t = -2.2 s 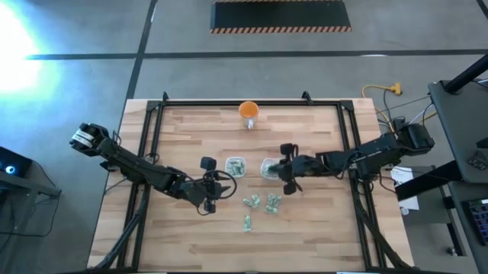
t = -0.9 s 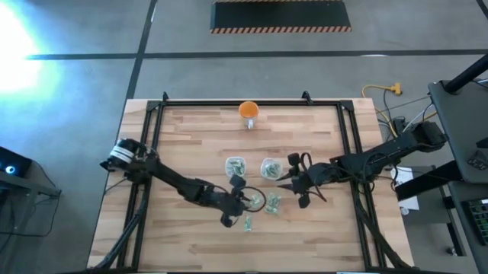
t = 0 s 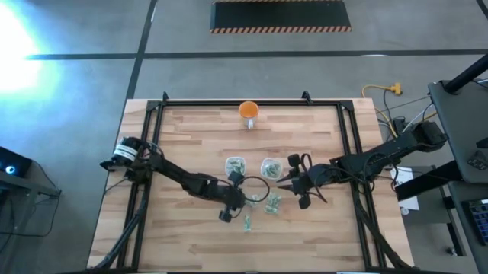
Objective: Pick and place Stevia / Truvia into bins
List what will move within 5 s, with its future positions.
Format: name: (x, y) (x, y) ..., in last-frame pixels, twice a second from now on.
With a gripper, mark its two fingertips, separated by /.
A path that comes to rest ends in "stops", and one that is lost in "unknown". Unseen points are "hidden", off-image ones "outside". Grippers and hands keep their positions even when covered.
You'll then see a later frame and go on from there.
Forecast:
green sweetener packet: (249, 202) (247, 200) (239, 182) (235, 171) stops
robot's left gripper: (246, 199)/(245, 203) (246, 197)/(246, 197) (238, 171)/(238, 171) (234, 167)/(234, 167) (232, 164)/(233, 169) (233, 168)/(234, 175) stops
robot's right gripper: (278, 186)/(277, 183) (278, 186)/(277, 183) (278, 186)/(277, 183) (278, 186)/(277, 183) (279, 189)/(278, 186) (278, 207)/(276, 204) (276, 211)/(274, 208) (275, 211)/(273, 207) (274, 214)/(271, 205) (272, 214)/(270, 208) (272, 212)/(271, 210)

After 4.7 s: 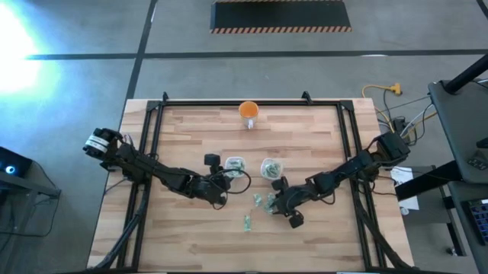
green sweetener packet: (270, 209) (269, 208) (268, 207) (269, 194) (270, 180) (271, 170) stops
robot's left gripper: (232, 170)/(233, 176) (232, 170)/(233, 176) (232, 170)/(233, 176) (232, 170)/(233, 176) (232, 170)/(233, 176) (233, 173)/(234, 180) (248, 198)/(246, 204) (255, 200)/(253, 206) (248, 211)/(245, 217) (249, 216)/(246, 221) (248, 217)/(247, 219)
robot's right gripper: (272, 213)/(270, 208) (271, 211)/(271, 211) (268, 209)/(268, 209) (271, 176)/(271, 176) (273, 172)/(273, 172) (273, 173)/(273, 168) (274, 183)/(273, 179) (282, 190)/(281, 185) (284, 196)/(283, 192) stops

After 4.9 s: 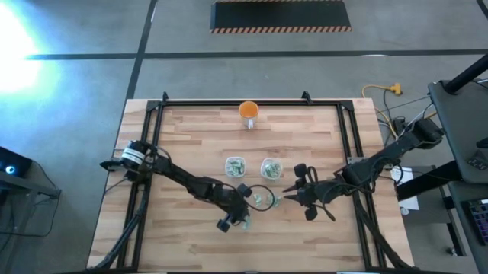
green sweetener packet: (246, 222) (244, 218) (233, 204) (219, 186) (220, 181) (231, 171) (238, 165) stops
robot's left gripper: (249, 216)/(246, 220) (246, 215)/(246, 215) (237, 195)/(237, 195) (217, 180)/(217, 180) (220, 175)/(220, 175) (236, 162)/(236, 162) (237, 158)/(237, 158) (235, 156)/(235, 161) (231, 161)/(231, 167) (234, 160)/(234, 166) (234, 168)/(233, 174)
robot's right gripper: (284, 196)/(283, 192) (284, 196)/(283, 192) (285, 196)/(284, 192) (282, 196)/(282, 193) (282, 196)/(282, 193) (283, 196)/(282, 193) (283, 196)/(282, 193) (284, 197)/(283, 192) (285, 197)/(284, 191) (285, 197)/(284, 192) (277, 204)/(276, 199)

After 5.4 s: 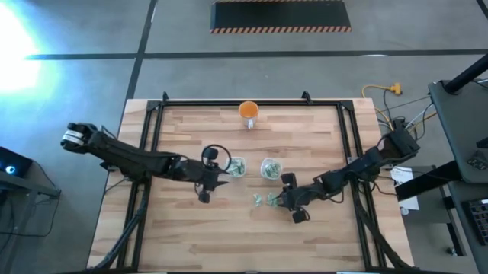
green sweetener packet: (277, 201) (276, 201) (276, 191) (276, 178) (275, 173) (274, 171) (274, 168) (273, 169) (273, 169) (272, 169) (269, 166)
robot's right gripper: (277, 204)/(276, 199) (279, 205)/(277, 201) (278, 203)/(278, 203) (277, 184)/(277, 184) (277, 171)/(277, 171) (276, 168)/(276, 168) (276, 169)/(276, 167) (275, 174)/(275, 169) (271, 200)/(270, 197) stops

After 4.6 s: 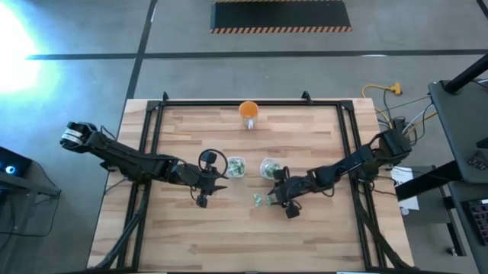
green sweetener packet: (270, 199) (270, 199) (270, 199) (270, 199) (270, 199) (270, 190) (269, 177) (269, 165) stops
robot's right gripper: (270, 203)/(268, 196) (270, 203)/(269, 197) (271, 203)/(269, 197) (271, 203)/(270, 198) (271, 200)/(270, 200) (270, 200)/(269, 199) (269, 182)/(269, 181) (270, 166)/(270, 165) (269, 161)/(269, 160) stops

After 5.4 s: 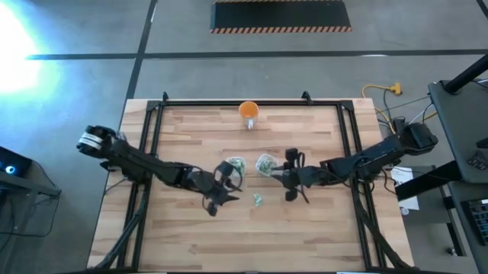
green sweetener packet: (258, 199) (258, 199) (258, 199) (258, 199) (258, 199) hidden hidden hidden hidden (240, 169) (238, 168)
robot's left gripper: (241, 190)/(239, 196) (256, 200)/(253, 206) (258, 201)/(255, 206) (260, 200)/(257, 205) (261, 198)/(258, 204) (258, 197)/(256, 202) (256, 199)/(256, 200) (256, 199)/(255, 199) (243, 177)/(243, 177) (238, 165)/(238, 165) (237, 164)/(237, 165)
robot's right gripper: (271, 174)/(271, 169) (283, 176)/(283, 173) stops

